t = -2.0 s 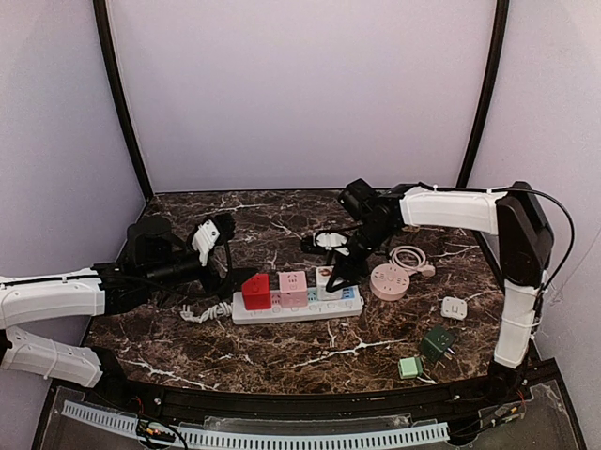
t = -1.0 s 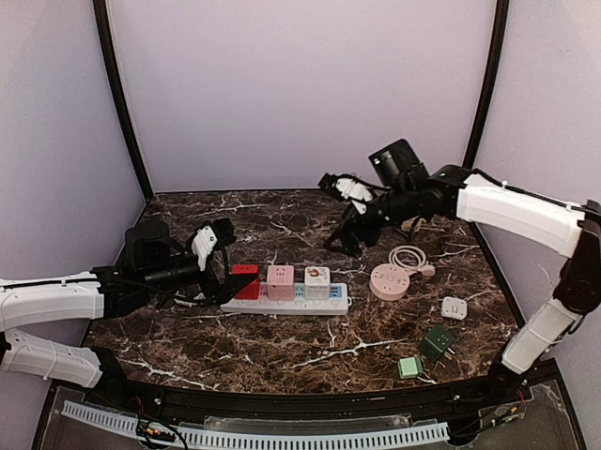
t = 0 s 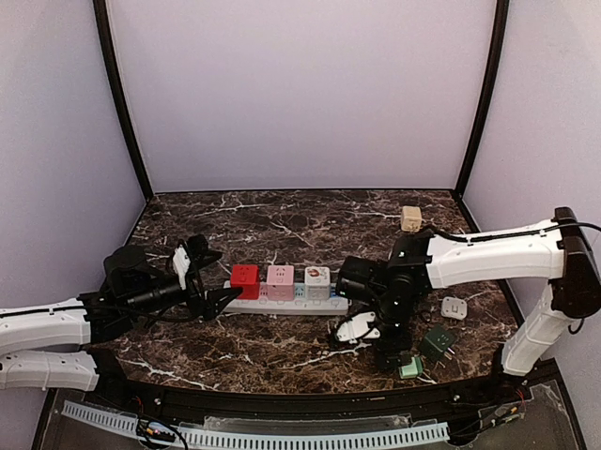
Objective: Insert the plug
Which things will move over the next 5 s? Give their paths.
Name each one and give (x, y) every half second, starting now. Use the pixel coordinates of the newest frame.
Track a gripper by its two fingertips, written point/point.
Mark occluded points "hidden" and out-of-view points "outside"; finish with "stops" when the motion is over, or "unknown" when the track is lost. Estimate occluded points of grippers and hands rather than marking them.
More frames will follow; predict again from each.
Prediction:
light green charger plug: (410, 368) (409, 367) (401, 365) (295, 275) (273, 295) (266, 299) hidden (248, 240) (244, 255) (242, 262) (241, 263)
robot's left gripper: (221, 254)/(241, 288) (222, 259)/(241, 294) (226, 257)/(243, 292) (251, 252)/(246, 298) (272, 279)/(258, 311) (273, 284)/(265, 303) (269, 283)/(264, 294) (241, 243)/(241, 254) (245, 254)/(245, 263) (246, 261)/(246, 269) (243, 265)/(243, 273)
robot's right gripper: (384, 371)/(376, 331) (411, 383)/(401, 348) (401, 370)/(398, 358) (297, 287)/(289, 270) (280, 309)/(268, 293) (266, 305)/(256, 289) (270, 311)/(253, 280) (307, 251)/(303, 212) (311, 248)/(310, 215) (313, 251)/(311, 218) (317, 256)/(315, 223)

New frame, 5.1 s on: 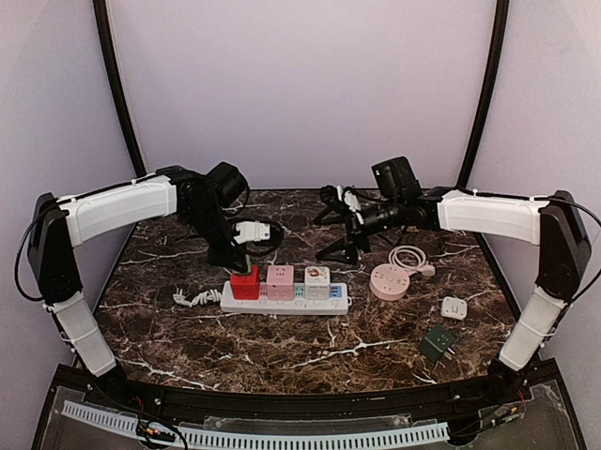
flat white plug adapter: (454, 307) (454, 307) (454, 307) (454, 307) (454, 307) (438, 281) (394, 210) (347, 168) (298, 219) (291, 220) (284, 221)
robot's left gripper: (243, 265)/(243, 274) (245, 265)/(245, 278) (245, 202)/(249, 243) (250, 222)/(272, 246) (251, 205)/(273, 225) (250, 202)/(272, 221) (254, 196)/(274, 214) (278, 147)/(282, 195) (288, 197)/(274, 237) (279, 232)/(276, 238) (276, 225)/(275, 233)
robot's right gripper: (318, 256)/(316, 223) (320, 250)/(320, 216) (387, 201)/(416, 195) (438, 275)/(473, 282) (437, 308)/(472, 317) (442, 309)/(463, 314) (437, 249)/(460, 251) (345, 177)/(350, 157) (301, 248)/(295, 224) (286, 255)/(278, 231) (294, 255)/(295, 210)

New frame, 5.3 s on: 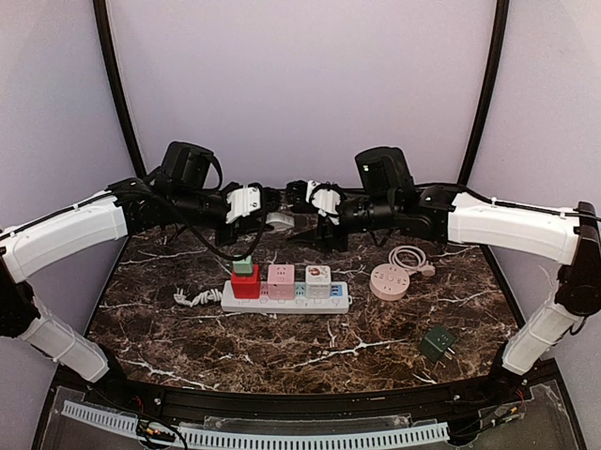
flat white plug adapter: (280, 221) (276, 219) (282, 198) (287, 186) (284, 213) (282, 245) (280, 255) (280, 256) (279, 257) (279, 260) (280, 265)
robot's left gripper: (271, 220)/(272, 227) (269, 224)/(269, 231) (268, 186)/(273, 209) (277, 189)/(278, 192) (273, 221)/(274, 227) (272, 250)/(273, 255) (272, 256)/(272, 263) (270, 247)/(272, 263) (271, 250)/(272, 258) (271, 253)/(272, 259) (271, 259)/(272, 265)
robot's right gripper: (288, 241)/(292, 212) (280, 225)/(280, 221) (302, 196)/(303, 192) (298, 188)/(298, 184) (291, 228)/(292, 212) (285, 254)/(285, 249) (284, 262)/(284, 256) (284, 263)/(284, 259) (283, 263)/(283, 258) (284, 265)/(284, 260) (284, 271)/(284, 266)

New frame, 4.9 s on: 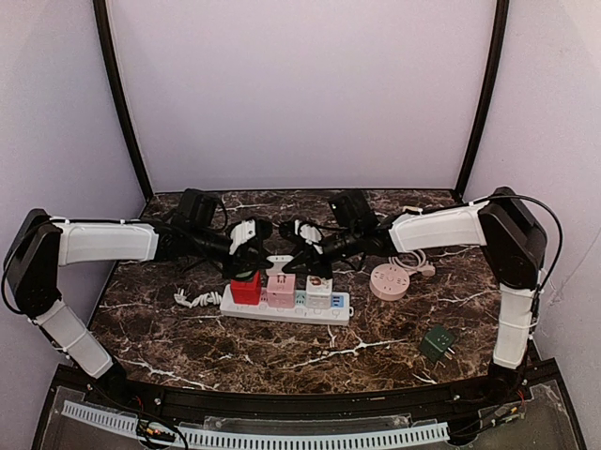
flat white plug adapter: (280, 264) (282, 262) (283, 252) (283, 250) (281, 261) (278, 266) (277, 263) (283, 262) (282, 264) stops
robot's left gripper: (271, 259)/(272, 266) (273, 255)/(272, 261) (273, 244)/(273, 251) (273, 242)/(273, 248) (269, 254)/(269, 261) (271, 261)/(271, 268) (268, 257)/(268, 264) (270, 256)/(271, 276) (266, 253)/(269, 275) (267, 256)/(270, 276) (271, 269)/(272, 274)
robot's right gripper: (284, 271)/(284, 266) (286, 273)/(289, 252) (285, 270)/(287, 258) (286, 267)/(287, 260) (296, 273)/(298, 251) (280, 276)/(281, 259) (277, 271)/(277, 265) (285, 271)/(286, 265) (277, 273)/(278, 267) (277, 273)/(278, 268) (277, 282)/(277, 267)

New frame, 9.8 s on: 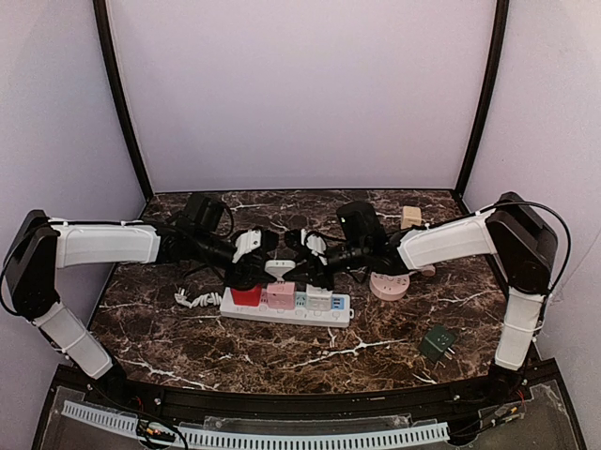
white power strip: (286, 307) (286, 307) (286, 307) (286, 307) (286, 307) (286, 307) (246, 287) (210, 267) (202, 262) stops
red cube socket: (246, 289) (246, 289) (246, 289) (246, 289) (246, 289) (246, 289) (207, 283) (175, 273) (168, 269) stops
pink cube socket: (281, 291) (281, 291) (281, 291) (281, 291) (281, 291) (281, 291) (237, 274) (202, 255) (194, 250) stops
white cube socket with picture: (319, 293) (319, 293) (319, 293) (319, 293) (319, 293) (319, 293) (270, 265) (227, 240) (218, 234) stops
light green charger plug: (242, 271) (242, 271) (242, 271) (242, 271) (242, 271) (242, 271) hidden (163, 253) stops
flat white plug adapter: (280, 268) (279, 270) (280, 274) (281, 274) (281, 274) (281, 274) (234, 254) (196, 237) (189, 233) stops
round pink socket with cord: (395, 276) (395, 276) (395, 276) (395, 276) (395, 276) hidden (395, 276) (395, 276) (395, 276) (384, 277) (349, 280)
robot's left gripper: (275, 266)/(275, 280) (277, 264)/(277, 270) (277, 269)/(277, 275) (277, 258)/(274, 294) (264, 220)/(275, 259) (224, 248)/(246, 275) (215, 258)/(237, 284) (214, 256)/(236, 281) (226, 268)/(246, 295) (223, 267)/(244, 293) (220, 269)/(241, 295)
robot's right gripper: (285, 278)/(285, 272) (285, 278)/(285, 272) (285, 281)/(285, 276) (288, 293)/(291, 269) (340, 219)/(363, 205) (365, 273)/(381, 268) (320, 305)/(328, 305) (286, 247)/(303, 245) (403, 268)/(428, 269) (399, 243)/(412, 243) (364, 254)/(365, 254)

